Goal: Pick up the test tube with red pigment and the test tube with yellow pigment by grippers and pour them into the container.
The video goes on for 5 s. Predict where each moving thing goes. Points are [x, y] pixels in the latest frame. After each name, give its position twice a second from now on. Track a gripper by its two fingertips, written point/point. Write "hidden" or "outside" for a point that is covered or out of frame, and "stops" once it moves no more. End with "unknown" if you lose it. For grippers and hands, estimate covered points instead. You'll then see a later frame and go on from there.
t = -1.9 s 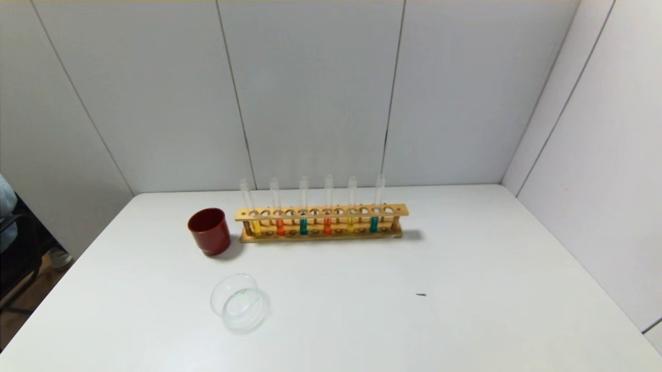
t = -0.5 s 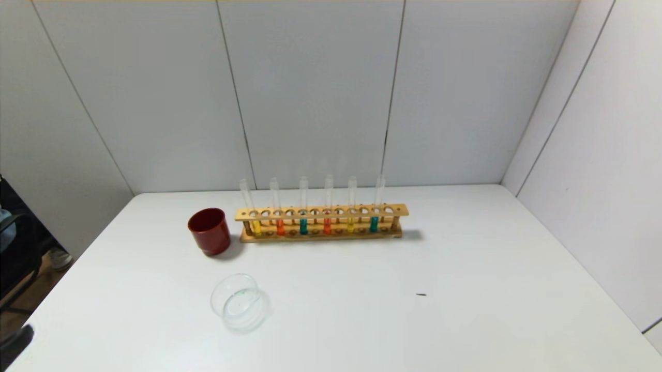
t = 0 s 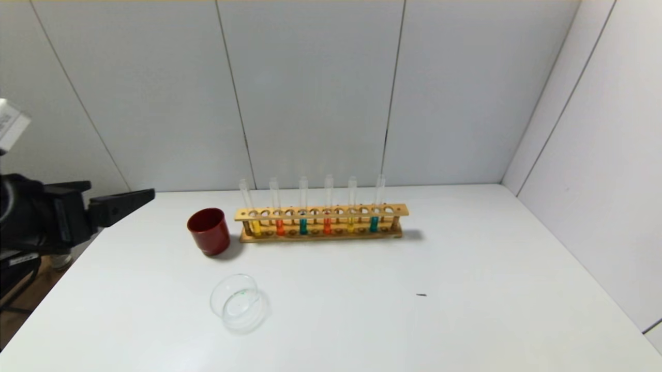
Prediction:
test tube with yellow pigment: [250, 208] [250, 208] [250, 208] [250, 208] [250, 208] [250, 207] [247, 190] [232, 160] [186, 152] [190, 159] [195, 166]
robot's left gripper: [90, 180]/[149, 185] [178, 173]/[223, 178] [207, 182]/[246, 186] [221, 183]/[258, 187] [236, 186]/[259, 189] [248, 188]/[254, 189] [244, 170]/[250, 170] [228, 130]/[234, 130] [184, 126]/[191, 127] [164, 116]/[167, 120] [199, 130]/[202, 137]

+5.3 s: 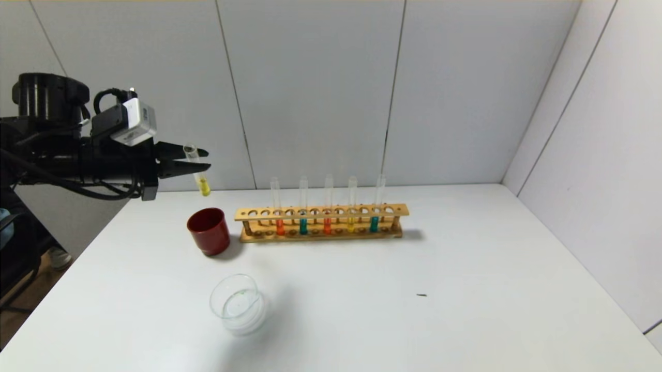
test tube with yellow pigment: [198, 170] [201, 203] [203, 221] [204, 224] [213, 225] [215, 226] stops
robot's left gripper: [205, 154]/[207, 162] [212, 193]/[212, 202] [210, 216]/[210, 225] [212, 219]/[211, 228] [224, 222]/[223, 230] [228, 225]/[226, 233] [226, 227]/[224, 235] [225, 233]/[223, 240] [225, 234]/[222, 241] stops

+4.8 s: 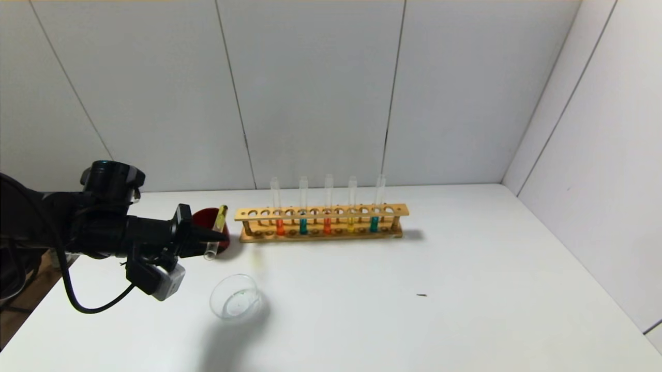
test tube with yellow pigment: [216, 231] [213, 231] [214, 233] [216, 235] [218, 237] [221, 239] [224, 236] stops
robot's left gripper: [225, 239]/[222, 246] [221, 239]/[217, 245] [222, 241]/[218, 247] [226, 243]/[221, 249] [227, 246]/[222, 251] [228, 250]/[223, 255] [232, 248]/[227, 252] [233, 250]/[228, 254] [236, 252]/[231, 256] [236, 250]/[230, 254] [233, 247]/[228, 250]

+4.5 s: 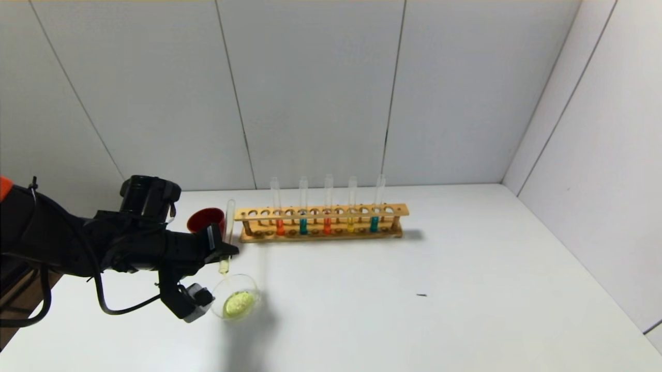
test tube with yellow pigment: [228, 237] [227, 233] [226, 230] [226, 227] [226, 227] [214, 217] [199, 205] [188, 194] [182, 184] [192, 189] [202, 203]
robot's left gripper: [235, 250]/[230, 253] [233, 247]/[228, 251] [228, 251]/[222, 254] [234, 242]/[228, 245] [234, 244]/[228, 247] [233, 246]/[227, 249] [226, 207]/[223, 215] [181, 177]/[186, 185] [179, 158]/[186, 162] [193, 166]/[198, 169] [203, 181]/[208, 184]

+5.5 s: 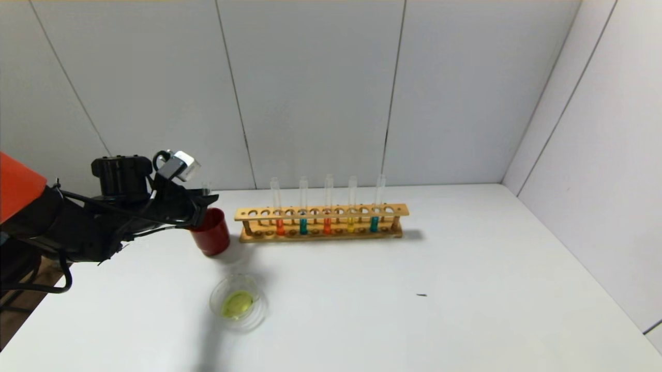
test tube with red pigment: [277, 207] [277, 207] [277, 207] [277, 207] [277, 207] [277, 207] [277, 207] [277, 207] [277, 205] [275, 201] [272, 187]
robot's left gripper: [210, 190]/[215, 193] [209, 195]/[214, 198] [204, 197]/[214, 203] [193, 190]/[222, 206] [187, 179]/[220, 198] [204, 166]/[237, 189] [239, 162]/[271, 189] [259, 163]/[289, 189] [267, 169]/[289, 188] [277, 177]/[282, 182] [275, 166]/[281, 171]

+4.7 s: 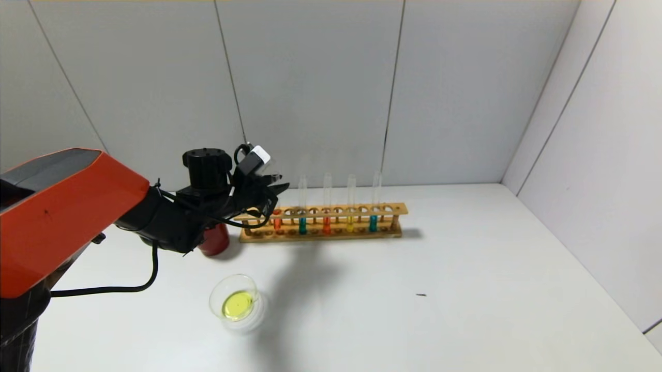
test tube with red pigment: [275, 198] [269, 177] [252, 142] [247, 136] [222, 167] [199, 200] [200, 219] [201, 239] [199, 248] [199, 247] [208, 242]
robot's left gripper: [277, 174]/[282, 179] [272, 153]/[279, 158] [263, 115]/[269, 120] [254, 101]/[261, 107] [209, 147]/[213, 155] [213, 192]/[214, 202] [215, 218]/[214, 228] [220, 240]/[217, 250] [218, 260]/[213, 268] [212, 257]/[207, 264] [226, 254]/[220, 261]

